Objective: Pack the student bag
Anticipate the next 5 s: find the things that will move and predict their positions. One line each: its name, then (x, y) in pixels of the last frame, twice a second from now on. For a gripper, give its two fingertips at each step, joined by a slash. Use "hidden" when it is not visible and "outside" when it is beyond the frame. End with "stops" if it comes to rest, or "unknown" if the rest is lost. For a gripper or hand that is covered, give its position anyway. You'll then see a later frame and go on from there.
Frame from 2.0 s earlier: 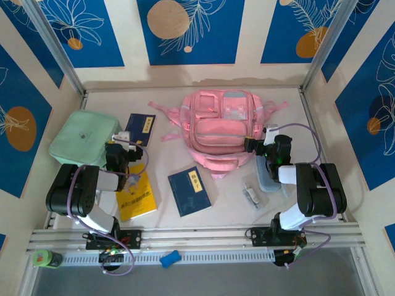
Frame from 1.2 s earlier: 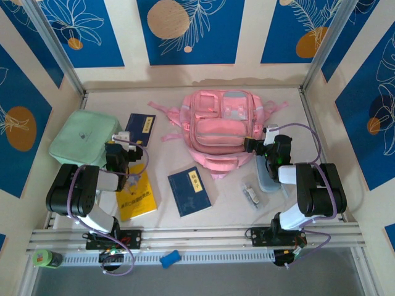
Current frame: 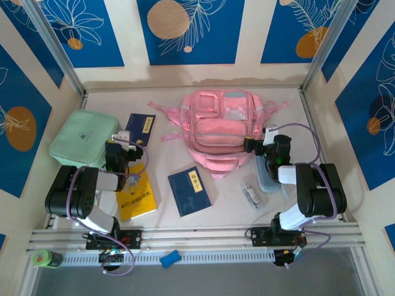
pink backpack: (221, 128) (221, 128) (221, 128) (221, 128) (218, 126) (212, 123) (207, 119) (206, 118) (207, 118) (211, 119) (213, 121)
robot's left gripper: (116, 141)/(137, 141) (108, 133)/(131, 132) (107, 143)/(126, 134) (147, 149)/(164, 144) (165, 157)/(183, 155) (158, 153)/(177, 150) (187, 150)/(206, 149) (198, 152)/(217, 151) (193, 151)/(212, 149) (176, 143)/(195, 139) (164, 137)/(184, 134)
robot's right gripper: (248, 138)/(267, 137) (257, 125)/(278, 127) (263, 135)/(278, 148) (237, 151)/(252, 163) (223, 144)/(239, 154) (192, 142)/(209, 147) (244, 128)/(256, 138) (238, 127)/(245, 133) (238, 128)/(240, 129) (236, 137)/(237, 138) (236, 139)/(236, 140)

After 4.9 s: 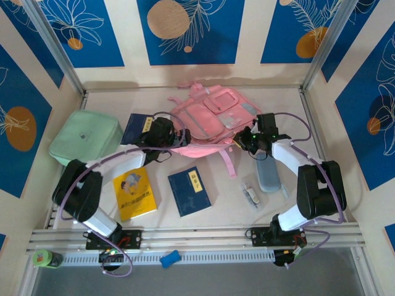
robot's left gripper: (166, 138)/(186, 135) (193, 151)/(212, 153) (218, 156)/(230, 160) (222, 149)/(233, 153) (224, 146)/(227, 147) (224, 146)/(224, 147) (214, 149)/(214, 149) (211, 150)/(211, 150) (213, 149)/(213, 149) stops
robot's right gripper: (235, 140)/(236, 141) (234, 139)/(235, 140) (233, 138)/(234, 139) (233, 137)/(234, 138) (233, 136)/(233, 137) (233, 136)/(233, 138) (239, 133)/(239, 134) (238, 127)/(242, 133) (229, 133)/(238, 146) (222, 143)/(229, 156) (226, 150)/(230, 157)

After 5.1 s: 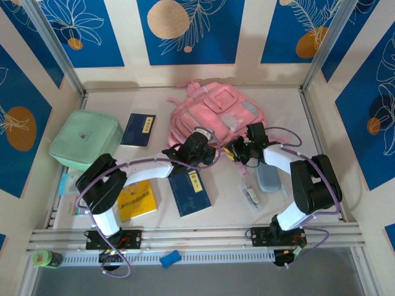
robot's left gripper: (213, 150)/(213, 150) (202, 154)/(202, 154) (214, 152)/(222, 154) (216, 155)/(226, 155) (218, 151)/(224, 151) (216, 151)/(217, 151) (206, 152)/(206, 152) (208, 153)/(208, 153) (202, 153)/(202, 153) (179, 165)/(179, 165) (205, 153)/(212, 153)
robot's right gripper: (227, 149)/(229, 153) (238, 141)/(239, 141) (235, 142)/(235, 142) (234, 142)/(235, 142) (234, 142)/(234, 142) (235, 141)/(235, 141) (237, 137)/(237, 138) (220, 143)/(227, 155) (212, 147)/(212, 147) (232, 137)/(232, 138) (227, 139)/(228, 139)

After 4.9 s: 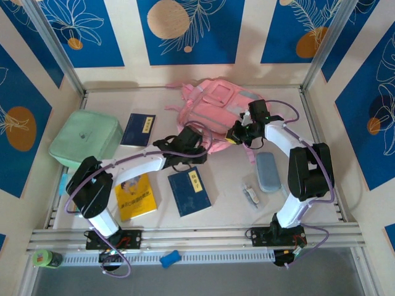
robot's left gripper: (200, 156)/(204, 156) (207, 150)/(217, 150) (208, 145)/(217, 144) (208, 144)/(212, 144) (203, 146)/(203, 146) (200, 146)/(200, 146) (198, 146)/(198, 146) (182, 149)/(182, 149) (191, 147)/(195, 147) (205, 136)/(213, 139) (206, 140)/(213, 143)
robot's right gripper: (227, 139)/(228, 139) (227, 139)/(227, 139) (225, 140)/(225, 141) (224, 141)/(224, 141) (225, 139)/(226, 139) (218, 141)/(227, 150) (212, 142)/(216, 147) (213, 147)/(214, 147) (221, 144)/(221, 144) (220, 148)/(221, 148) (220, 148)/(220, 148)

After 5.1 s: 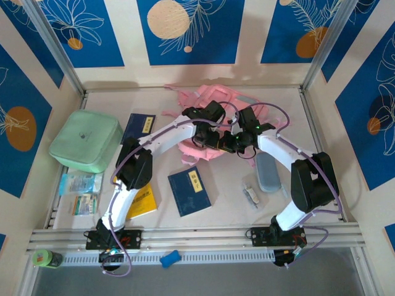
robot's left gripper: (207, 141)/(213, 144) (202, 141)/(203, 141) (192, 137)/(192, 137) (191, 135)/(191, 135) (193, 135)/(193, 135) (189, 135)/(189, 135) (179, 134)/(180, 134) (176, 133)/(176, 133) (179, 138)/(179, 138) (184, 141)/(184, 141) (184, 142)/(184, 142)
robot's right gripper: (219, 148)/(220, 148) (220, 147)/(221, 147) (224, 143)/(224, 143) (219, 146)/(228, 153) (213, 143)/(220, 156) (217, 150)/(217, 151) (224, 149)/(224, 149) (226, 141)/(227, 141) (220, 145)/(229, 154) (208, 150)/(216, 161) (215, 154)/(216, 154)

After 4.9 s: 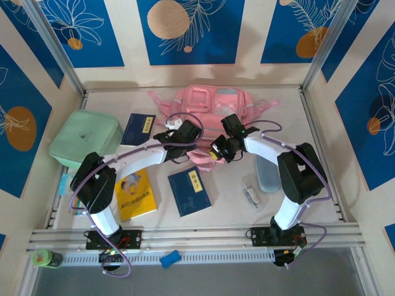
robot's left gripper: (184, 142)/(184, 142) (169, 135)/(169, 135) (169, 137)/(172, 136) (185, 147)/(194, 150) (192, 148)/(199, 153) (194, 146)/(195, 147) (191, 140)/(191, 140) (181, 137)/(181, 137) (171, 129)/(171, 129) (162, 135)/(170, 135) (132, 161)/(149, 155)
robot's right gripper: (214, 155)/(214, 155) (228, 150)/(229, 150) (230, 152)/(231, 152) (233, 150)/(233, 151) (233, 150)/(233, 151) (232, 149)/(232, 149) (230, 146)/(230, 146) (230, 145)/(230, 145) (221, 147)/(221, 147) (218, 142)/(227, 147) (190, 170)/(202, 170)

